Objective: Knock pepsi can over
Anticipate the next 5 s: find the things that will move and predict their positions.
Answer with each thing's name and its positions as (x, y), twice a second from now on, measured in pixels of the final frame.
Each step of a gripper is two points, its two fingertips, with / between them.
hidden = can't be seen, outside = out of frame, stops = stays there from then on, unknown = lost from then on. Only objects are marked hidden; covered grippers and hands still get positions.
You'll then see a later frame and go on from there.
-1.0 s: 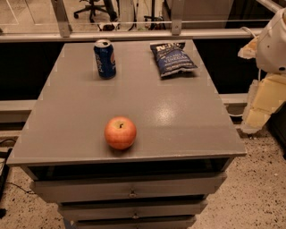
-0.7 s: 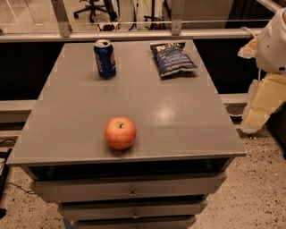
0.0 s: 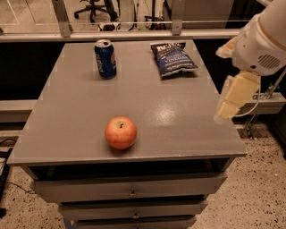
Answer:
blue Pepsi can: (105, 59) (105, 59) (105, 59) (105, 59) (105, 59) (105, 59) (105, 59) (105, 59) (104, 59) (100, 61) (95, 72)
robot gripper: (220, 120)/(217, 54) (188, 110)/(190, 52) (168, 103)/(174, 51) (154, 97)/(164, 50) (140, 91)/(153, 48) (124, 83)/(139, 46) (108, 75)/(126, 44) (98, 72)/(111, 40) (91, 72)/(101, 38) (91, 78)/(95, 39) (93, 80)/(93, 38)

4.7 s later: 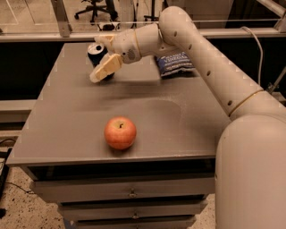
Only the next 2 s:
blue Pepsi can: (100, 62) (93, 78) (87, 86) (85, 89) (88, 89)
robot gripper: (92, 79)/(95, 39) (93, 81)/(91, 38) (98, 81)/(95, 38) (109, 80)/(109, 38) (131, 75)/(139, 36)

